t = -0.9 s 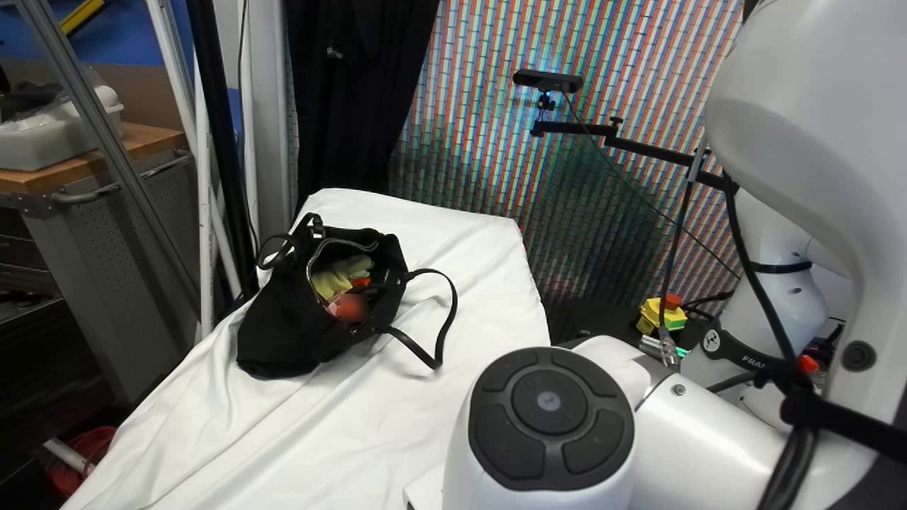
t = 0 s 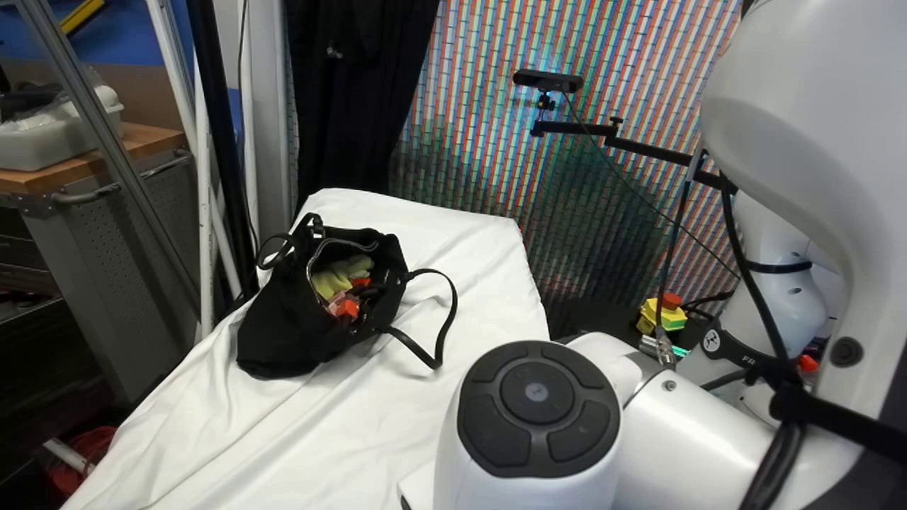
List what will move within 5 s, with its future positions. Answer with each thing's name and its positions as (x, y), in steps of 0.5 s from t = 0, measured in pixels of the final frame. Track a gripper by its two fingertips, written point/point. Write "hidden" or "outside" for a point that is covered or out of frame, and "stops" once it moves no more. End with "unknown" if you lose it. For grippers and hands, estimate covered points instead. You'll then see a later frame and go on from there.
gripper: outside outside outside (382, 400)/(367, 424) (359, 307)/(343, 322) (348, 269)/(332, 281) (341, 264)/(324, 276) (353, 251)/(319, 275) (390, 263)/(364, 295) (459, 256)/(448, 292) (498, 225)/(497, 258)

